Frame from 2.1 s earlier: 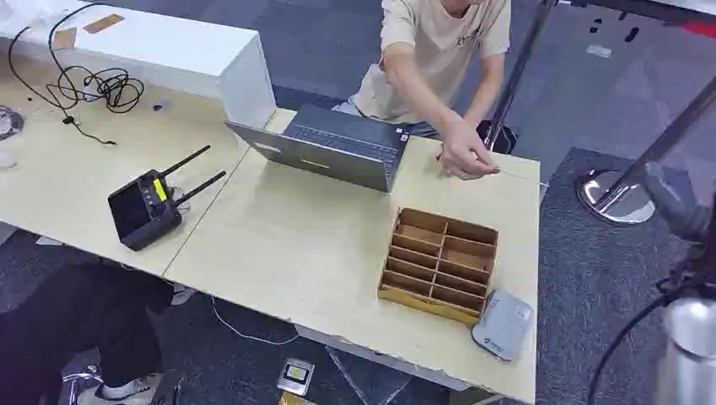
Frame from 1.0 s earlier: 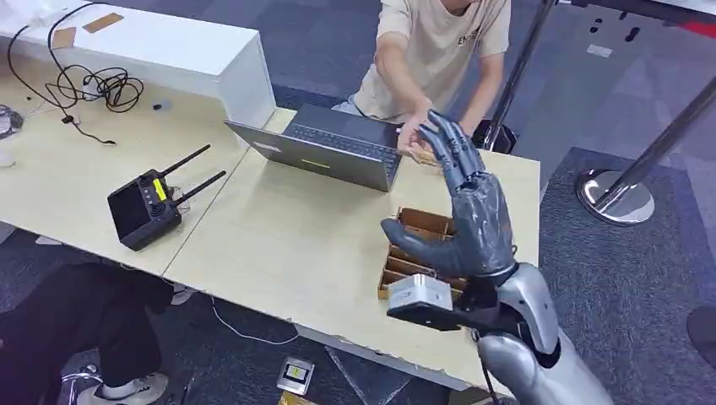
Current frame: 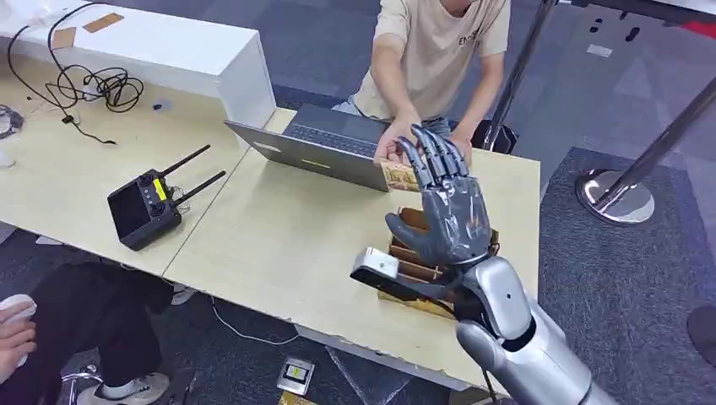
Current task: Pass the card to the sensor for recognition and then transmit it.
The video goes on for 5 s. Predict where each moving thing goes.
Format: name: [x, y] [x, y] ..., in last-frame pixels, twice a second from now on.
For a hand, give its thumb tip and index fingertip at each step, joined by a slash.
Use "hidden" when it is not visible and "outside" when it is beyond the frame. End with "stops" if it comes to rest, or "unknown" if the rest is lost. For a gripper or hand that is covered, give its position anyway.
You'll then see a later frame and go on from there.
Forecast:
gold printed card: [404, 178] [401, 189] [405, 190] [421, 197] [487, 204] [543, 245] [554, 260] [555, 266] [556, 273] [541, 289] [522, 309]
white handheld device: [13, 327] [18, 329] [14, 331] [1, 341] hidden hidden hidden hidden hidden hidden hidden
robot hand: [389, 218]/[399, 139] [396, 215]/[400, 153] [405, 203]/[401, 184] [420, 199]/[421, 184] [491, 206]/[499, 190] [540, 248]/[552, 236] [548, 264]/[561, 254] [549, 271]/[561, 261] [549, 277]/[561, 269] [539, 292]/[548, 282] [526, 308]/[532, 296]
left hand of seated person (image left): [394, 158]/[377, 164] [390, 164]/[374, 171] [404, 152]/[395, 158] [456, 93]/[467, 102] outside outside outside outside outside outside outside
bystander's hand: [7, 311]/[32, 304] [9, 318]/[36, 311] [7, 324]/[30, 322] [1, 351]/[11, 355] outside outside outside outside outside outside outside

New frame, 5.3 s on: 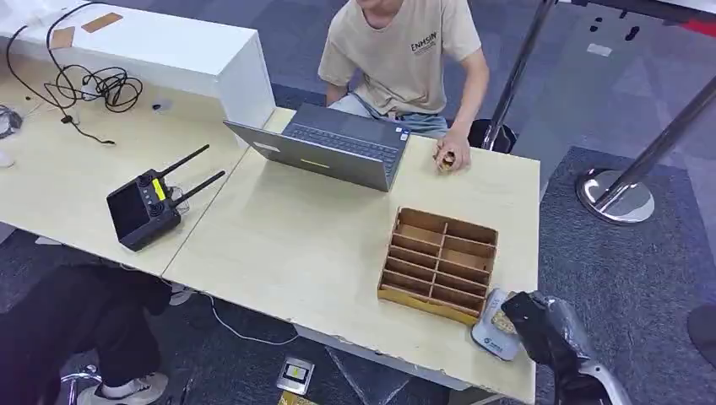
gold printed card: [511, 320] [504, 324] [499, 318] [499, 307] [509, 279] [523, 218] [529, 129] [479, 96] [451, 103] [454, 122] [460, 138]
stack of gold cards: [446, 161] [446, 161] [445, 160] [447, 159] [453, 154] [455, 151] [450, 149] [443, 130] [439, 124] [446, 132] [458, 141]
white handheld device: hidden hidden hidden hidden hidden hidden [21, 265] [50, 272] [68, 278] hidden hidden
robot hand: [518, 318]/[522, 304] [513, 320]/[518, 307] [509, 316]/[515, 304] [509, 306]/[516, 294] [517, 280]/[526, 267] [532, 222]/[541, 205] [537, 134]/[545, 116] [481, 101]/[484, 83] [451, 109]/[451, 91] [453, 127]/[467, 97] [459, 140]/[495, 91]
left hand of seated person (image left): outside outside outside outside outside [326, 105]/[317, 107] [336, 103]/[326, 109] stops
right hand of seated person (image right): [437, 160]/[450, 170] [437, 159]/[451, 170] [437, 158]/[450, 169] [440, 158]/[450, 169] [445, 154]/[454, 166] [449, 153]/[454, 168] [426, 148]/[435, 166] [425, 123]/[431, 142] [428, 115]/[431, 135] [433, 123]/[438, 142] [443, 133]/[450, 149]
bystander's hand: outside outside outside outside outside outside [3, 256]/[27, 248] [32, 261]/[61, 254] [50, 265]/[80, 255] outside outside

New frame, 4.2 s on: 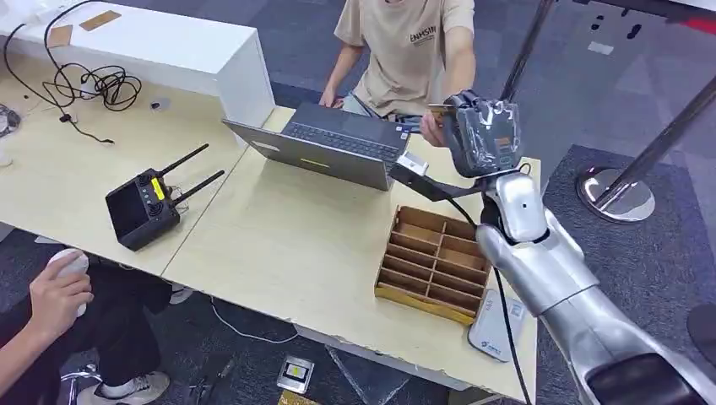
gold printed card: [450, 112] [456, 128] [463, 144] [438, 130] [414, 116] [394, 103] [398, 100] [397, 97] [396, 93] [427, 135] [453, 244]
stack of gold cards: [439, 126] [451, 135] [463, 144] [440, 130] [416, 116] [398, 105] [404, 101] [428, 106] [458, 112] [484, 157] [488, 160]
robot hand: [450, 119]/[450, 101] [455, 132]/[478, 95] [461, 145]/[507, 88] [492, 164]/[524, 91] [523, 183]/[540, 93] [553, 201]/[555, 96] [579, 217]/[562, 102] [583, 229]/[561, 112] [582, 239]/[558, 124] [583, 241]/[568, 135] [572, 237]/[575, 141]
left hand of seated person (image left): [340, 103]/[330, 110] [340, 102]/[329, 110] [339, 102]/[329, 110] [358, 102]/[351, 111] [377, 102]/[373, 112] [392, 101]/[391, 112] [394, 94]/[391, 105] [393, 91]/[391, 101] [390, 88]/[389, 96] [426, 127]/[427, 138] [450, 236]/[458, 247]
right hand of seated person (image right): [427, 116]/[431, 138] [437, 127]/[442, 145] [447, 138]/[454, 152] [428, 124]/[433, 137] [408, 110]/[412, 123] [394, 98]/[396, 110] [401, 96]/[400, 107] [425, 101]/[418, 112] [453, 107]/[441, 120] [487, 157]/[487, 169] [485, 156]/[496, 171]

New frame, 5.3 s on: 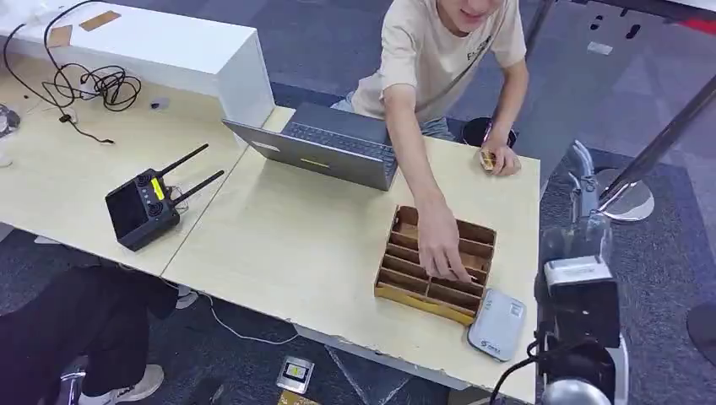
robot hand: [554, 233]/[576, 142] [529, 234]/[561, 162] [493, 242]/[542, 180] [468, 256]/[527, 190] [463, 262]/[516, 194] [458, 267]/[505, 197] [470, 254]/[482, 218] [467, 256]/[476, 223] [453, 272]/[490, 205] [451, 279]/[487, 213] [453, 277]/[470, 233]
left hand of seated person (image left): [458, 267]/[468, 280] [453, 269]/[458, 282] [445, 239]/[443, 253] [447, 235]/[441, 248] [455, 255]/[450, 268] [454, 264]/[448, 280] [455, 219]/[445, 229] [441, 215]/[432, 224] [436, 214]/[426, 222] stops

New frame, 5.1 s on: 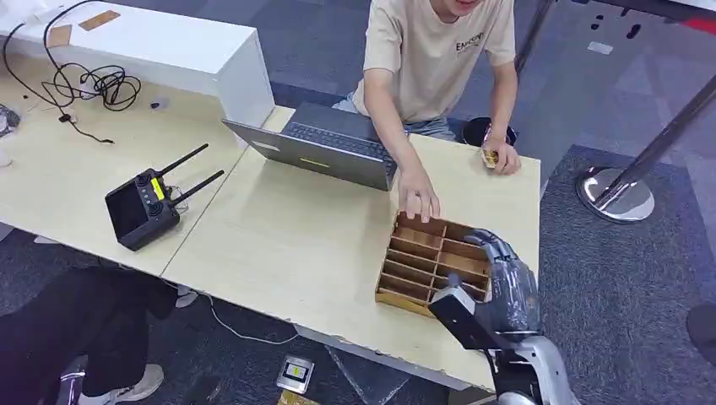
gold printed card: [458, 285] [458, 285] [458, 285] [458, 285] [459, 283] [463, 279] [467, 274] [483, 198] [493, 118] [487, 74] [483, 76]
stack of gold cards: [490, 158] [490, 158] [491, 158] [491, 158] [491, 158] [491, 158] [490, 158] [490, 159] [488, 163] [481, 172] [479, 176]
robot hand: [453, 276]/[465, 237] [447, 282]/[475, 225] [449, 284]/[469, 234] [450, 289]/[467, 242] [454, 288]/[466, 251] [460, 283]/[464, 262] [464, 279]/[463, 266] [488, 203]/[486, 191] [504, 124]/[502, 110] [489, 79]/[486, 63] [479, 81]/[474, 64]
left hand of seated person (image left): [436, 214]/[426, 222] [437, 214]/[426, 222] [437, 214]/[426, 222] [437, 214]/[426, 222] [437, 214]/[426, 222] [437, 214]/[426, 222] [436, 214]/[426, 222] [448, 170]/[443, 183] [424, 135]/[426, 146] [382, 91]/[377, 100] [354, 100]/[349, 108]
right hand of seated person (image right): [487, 153]/[498, 170] [487, 153]/[498, 170] [487, 153]/[498, 170] [487, 153]/[498, 170] [487, 153]/[498, 170] [487, 153]/[498, 170] [487, 153]/[498, 170] [486, 153]/[497, 171] [479, 154]/[486, 175] [463, 155]/[460, 187] [448, 157]/[448, 166]

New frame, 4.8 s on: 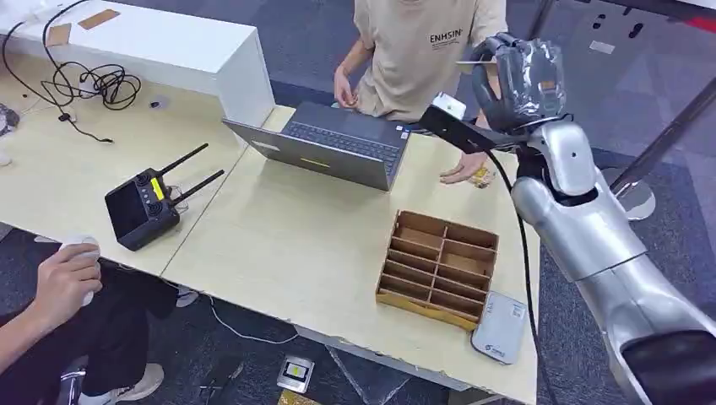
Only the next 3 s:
gold printed card: [482, 66] [484, 91] [486, 106] hidden [478, 172] [483, 180] [483, 171]
stack of gold cards: [479, 176] [479, 176] [479, 176] [478, 176] [474, 175] [467, 175] [461, 177]
white handheld device: [79, 267] [81, 271] [56, 271] [17, 269] hidden hidden hidden
robot hand: [479, 69]/[474, 54] [479, 97]/[474, 80] [469, 124]/[473, 82] [463, 129]/[489, 42] [495, 145]/[533, 55] [565, 222]/[608, 153] [649, 280]/[701, 220]
right hand of seated person (image right): [442, 175]/[444, 181] [457, 131]/[453, 144] [469, 118]/[465, 135] [467, 149]/[472, 161] [456, 170]/[471, 176] [459, 170]/[477, 182] [465, 162]/[480, 176]
bystander's hand: [63, 252]/[97, 247] [65, 252]/[97, 244] [40, 252]/[65, 243] [1, 252]/[17, 243] outside outside outside

